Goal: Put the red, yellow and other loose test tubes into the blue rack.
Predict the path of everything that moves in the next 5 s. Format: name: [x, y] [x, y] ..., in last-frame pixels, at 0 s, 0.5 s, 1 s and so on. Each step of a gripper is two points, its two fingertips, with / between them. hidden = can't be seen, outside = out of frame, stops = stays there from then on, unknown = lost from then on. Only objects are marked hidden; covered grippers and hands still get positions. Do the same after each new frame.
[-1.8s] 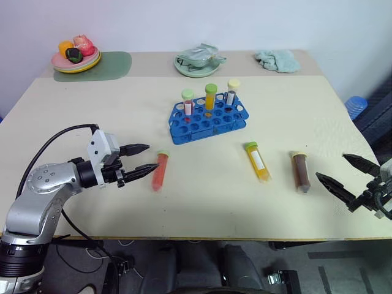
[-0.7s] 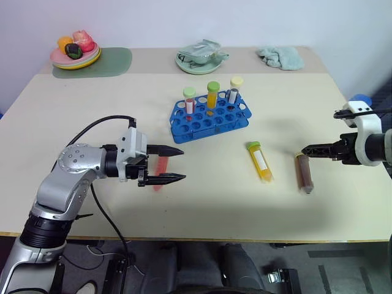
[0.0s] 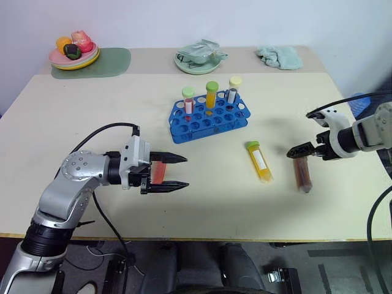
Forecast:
brown test tube with cream cap: [302, 172] [301, 171] [287, 154] [274, 137] [255, 110] [243, 90] [238, 88] [237, 95] [236, 98] [233, 104] [236, 107]
yellow test tube with green cap: [259, 162] [258, 162] [257, 161] [256, 161] [255, 160] [248, 160] [238, 161] [232, 162] [232, 163] [233, 162] [237, 163]
red test tube with pale green cap: [159, 171] [158, 171] [157, 171] [157, 171] [156, 171] [154, 172] [152, 173] [151, 173] [151, 173] [151, 173] [155, 172]
left gripper: [188, 160]/[189, 184] [184, 164]/[186, 188] [183, 162]/[186, 186] [182, 160]/[185, 183] [180, 157]/[185, 180] [170, 150]/[178, 170] [162, 144]/[173, 161] [158, 139]/[171, 155] [159, 135]/[172, 151] [161, 135]/[174, 151] [168, 141]/[179, 158]
right gripper: [286, 156]/[294, 153] [288, 160]/[295, 156] [276, 143]/[282, 140] [264, 126]/[269, 123] [249, 99]/[254, 97] [241, 78]/[251, 78] [237, 76]/[250, 77] [235, 83]/[249, 83] [232, 88]/[248, 87] [225, 85]/[246, 75] [231, 122]/[250, 108]

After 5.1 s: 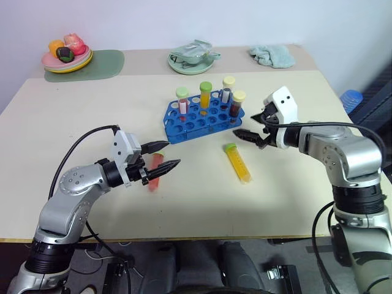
brown test tube with cream cap: [236, 107] [236, 107] [235, 107] [235, 107] [237, 107] [238, 108] [242, 108] stops
yellow test tube with green cap: [238, 163] [238, 163] [248, 160] [258, 158] [259, 159] [262, 162] [265, 163] [268, 164] [273, 164] stops
left gripper: [170, 143]/[181, 160] [185, 143]/[194, 161] [193, 147]/[200, 166] [200, 151]/[206, 170] [201, 151]/[206, 170] [204, 153]/[209, 172] stops
right gripper: [233, 131]/[251, 117] [233, 157]/[243, 153] [236, 152]/[246, 147] [240, 147]/[249, 142] [241, 149]/[251, 143] [245, 153]/[254, 147] [248, 155]/[258, 149] [251, 156]/[261, 150] [256, 157]/[266, 151] stops

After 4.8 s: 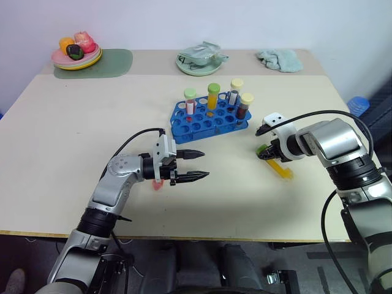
brown test tube with cream cap: [243, 109] [243, 109] [243, 109] [243, 109] [242, 109] [240, 108] [239, 108] hidden [235, 107] [236, 107] [240, 106]
yellow test tube with green cap: [274, 162] [273, 162] [273, 162] [273, 162] [267, 147] [249, 110] [229, 87] [213, 87] [209, 99] [214, 103] [218, 108]
left gripper: [205, 154]/[209, 173] [204, 155]/[209, 174] [204, 155]/[208, 174] [204, 156]/[208, 175] [203, 156]/[207, 175] [191, 148]/[198, 165] [170, 134]/[183, 147] [158, 132]/[174, 145] [150, 134]/[168, 146] [148, 133]/[166, 145] [146, 134]/[164, 145]
right gripper: [257, 156]/[267, 150] [253, 160]/[267, 148] [252, 160]/[267, 148] [256, 158]/[267, 149] [252, 140]/[261, 133] [239, 95]/[250, 92] [222, 70]/[240, 68] [207, 71]/[225, 72] [204, 84]/[221, 85] [208, 89]/[225, 89] [211, 99]/[228, 92]

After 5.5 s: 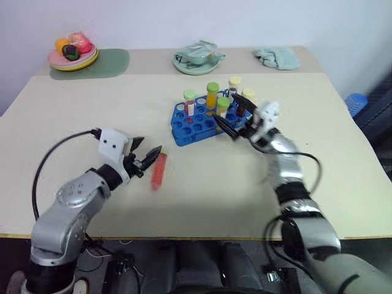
red test tube with pale green cap: [159, 170] [157, 170] [159, 170] [158, 170] [157, 170] [159, 166] [177, 142] [195, 118] [205, 109] [204, 115] [203, 121]
left gripper: [145, 137]/[162, 146] [154, 139]/[165, 142] [161, 148]/[169, 152] [159, 151]/[168, 156] [158, 153]/[168, 158] [160, 150]/[172, 154] [177, 126]/[189, 131] [193, 102]/[206, 108] [202, 91]/[217, 100] [198, 95]/[218, 106] [195, 98]/[219, 113]
right gripper: [213, 114]/[232, 94] [250, 157]/[253, 128] [255, 168]/[253, 137] [254, 168]/[252, 137] [254, 169]/[253, 137] [254, 169]/[254, 138] [254, 167]/[256, 137] [254, 165]/[258, 136] [255, 163]/[260, 134] [254, 160]/[260, 132] [252, 158]/[260, 130]

